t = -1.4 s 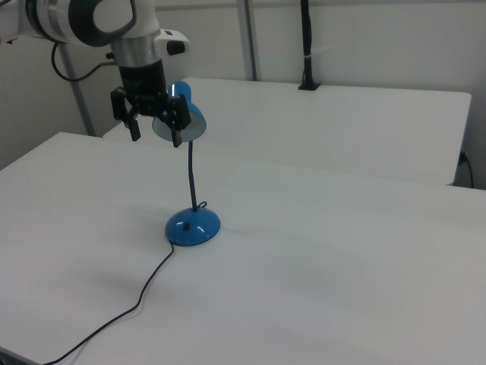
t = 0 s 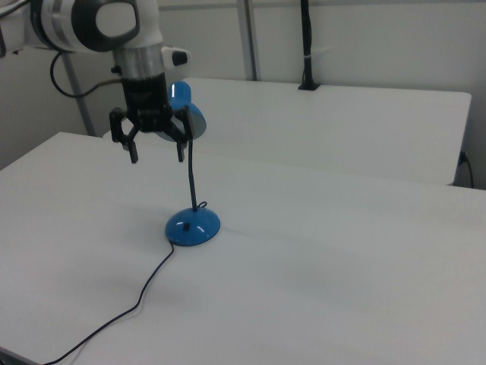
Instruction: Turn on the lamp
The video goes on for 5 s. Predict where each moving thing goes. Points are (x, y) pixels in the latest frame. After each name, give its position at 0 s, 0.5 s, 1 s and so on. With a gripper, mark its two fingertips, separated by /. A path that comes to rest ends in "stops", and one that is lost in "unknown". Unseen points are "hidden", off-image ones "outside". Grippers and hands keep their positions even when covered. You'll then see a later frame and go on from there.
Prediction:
gripper: (181, 160)/(138, 162) (189, 209)/(175, 210) (190, 220)/(189, 220) (195, 220)/(195, 220) (188, 222)/(188, 222) (185, 223)/(185, 223) (187, 224)/(186, 224) (186, 225)/(186, 225) (164, 233)/(163, 233) (162, 200)/(143, 198) (179, 154)/(140, 150)

